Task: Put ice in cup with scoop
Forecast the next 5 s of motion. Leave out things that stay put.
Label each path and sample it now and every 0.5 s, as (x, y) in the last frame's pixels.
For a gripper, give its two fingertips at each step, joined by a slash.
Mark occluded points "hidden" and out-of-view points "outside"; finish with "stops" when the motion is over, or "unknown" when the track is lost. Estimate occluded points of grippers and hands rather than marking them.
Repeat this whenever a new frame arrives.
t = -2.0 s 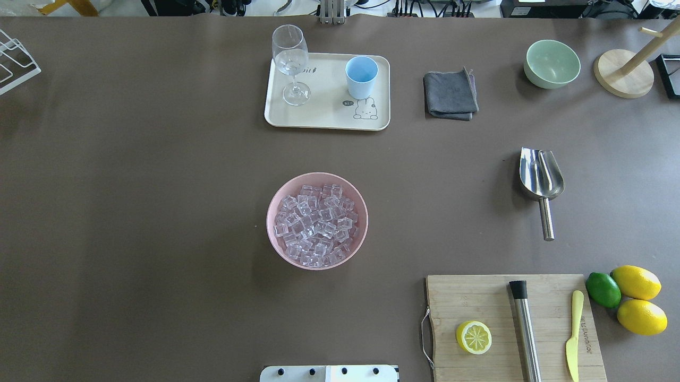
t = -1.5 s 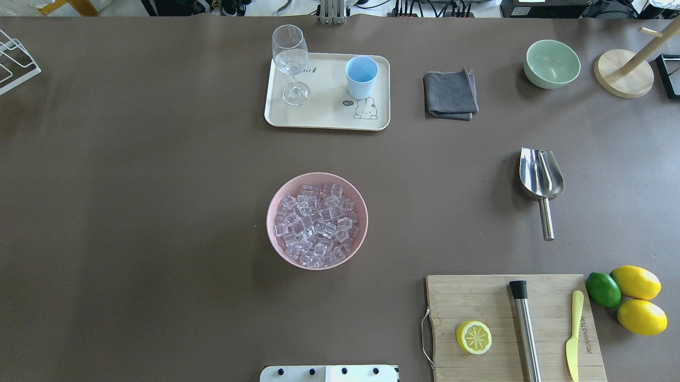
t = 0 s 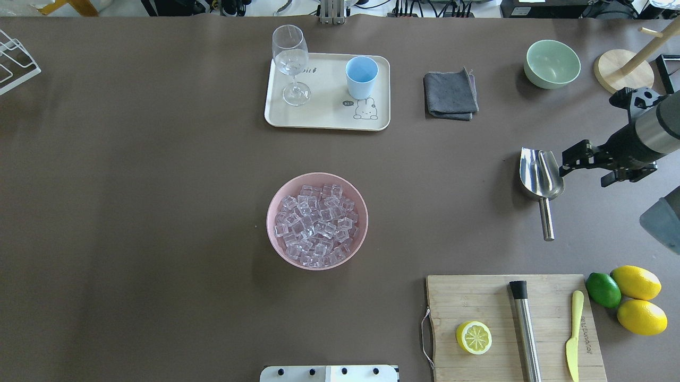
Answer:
metal scoop: (542, 185) (542, 185) (542, 185) (542, 184) (547, 171) (540, 153) (509, 159) (480, 181) (474, 191) (462, 190) (435, 174)
robot's left gripper: outside outside (17, 153)/(49, 159) (58, 151)/(85, 161) (122, 171)/(142, 190) (186, 187)/(196, 213) (210, 186)/(217, 216) (237, 194)/(239, 231) (256, 200)/(255, 238) (271, 201)/(268, 238) (276, 204)/(273, 241)
robot's right gripper: (558, 175)/(597, 184) (525, 201)/(564, 211) (520, 219)/(556, 227) (530, 226)/(545, 229) (536, 217)/(545, 219) (545, 200)/(555, 198) (542, 203)/(549, 196) (531, 204)/(533, 193) (534, 198)/(532, 187) (518, 169)/(512, 159) (469, 153)/(465, 143)

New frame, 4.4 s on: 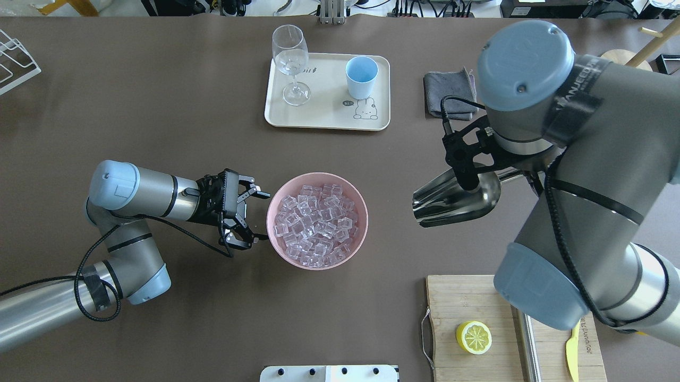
metal scoop: (470, 194) (443, 179) (424, 174) (417, 185) (409, 195) (397, 200) (381, 207) (365, 214) (351, 218) (341, 221) (346, 222)
robot's left gripper: (267, 200)/(265, 238) (275, 203)/(272, 240) (279, 205)/(275, 242) stops
robot's right gripper: (532, 180)/(527, 169) (477, 151)/(472, 141) (464, 170)/(461, 160) (463, 188)/(461, 178) (455, 190)/(453, 180) (447, 195)/(446, 184) (434, 201)/(433, 191) (421, 208)/(420, 198) (406, 214)/(405, 204) (395, 217)/(394, 207) (403, 222)/(402, 212)

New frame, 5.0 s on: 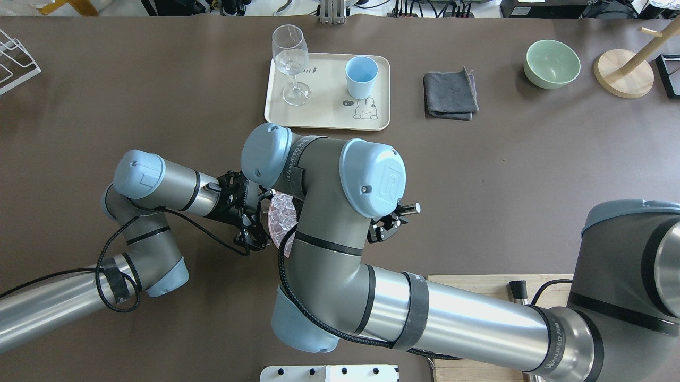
metal scoop: (346, 222) (353, 223) (361, 225) (369, 227) (363, 221) (348, 207) (340, 179) (369, 139) (405, 112) (412, 96) (399, 81)
robot's left gripper: (281, 204)/(278, 241) (282, 204)/(279, 241) (282, 204)/(279, 241) (283, 204)/(280, 240) (283, 203)/(279, 240) (281, 204)/(276, 240) (277, 203)/(272, 240) (256, 196)/(253, 233) (214, 174)/(215, 212) (150, 140)/(159, 174) (81, 126)/(99, 155)
robot's right gripper: (403, 222)/(402, 212) (408, 229)/(408, 219) (417, 236)/(418, 226) (428, 241)/(429, 230) (424, 241)/(426, 231) (397, 234)/(401, 224) (373, 226)/(380, 219) (388, 188)/(396, 182) (426, 167)/(435, 163) (430, 141)/(439, 137) (415, 119)/(424, 115)

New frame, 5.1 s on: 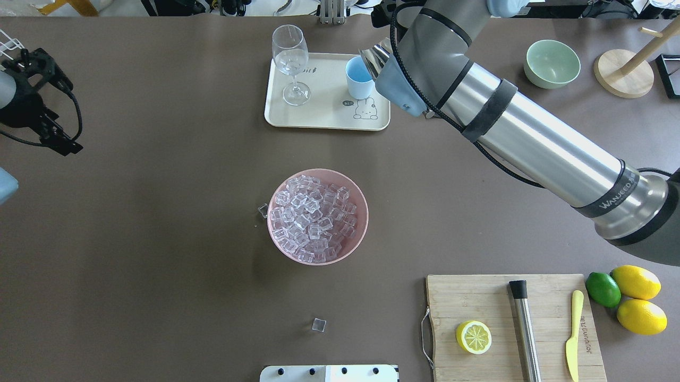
metal scoop: (395, 76) (393, 80) (391, 82) (391, 80) (390, 78) (419, 82) (457, 87) (495, 93) (520, 122) (535, 151) (532, 165)
robot's left gripper: (62, 123)/(83, 151) outside/(7, 159) outside outside outside outside stops
robot's right gripper: (412, 115)/(421, 111) (410, 123)/(420, 120) (412, 123)/(422, 120) (418, 118)/(427, 114) (420, 114)/(429, 109) (423, 110)/(432, 106) (454, 112)/(464, 108) (508, 141)/(519, 138) (537, 173)/(548, 172) (540, 202)/(550, 201) (533, 212)/(542, 212)

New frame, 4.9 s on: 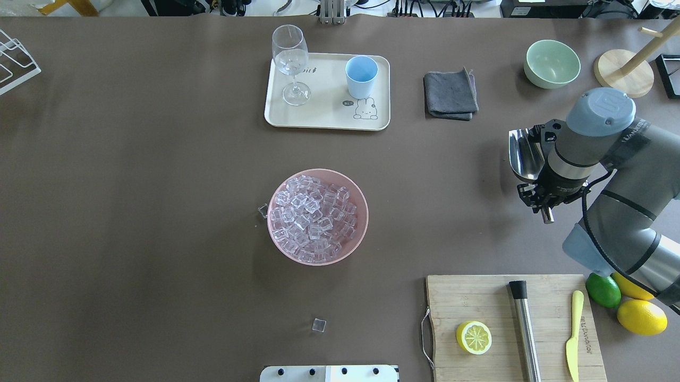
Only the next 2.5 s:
robot's right gripper: (533, 211)/(542, 210) (528, 213)/(545, 212) (526, 200)/(567, 198) (597, 154)/(644, 148) outside outside

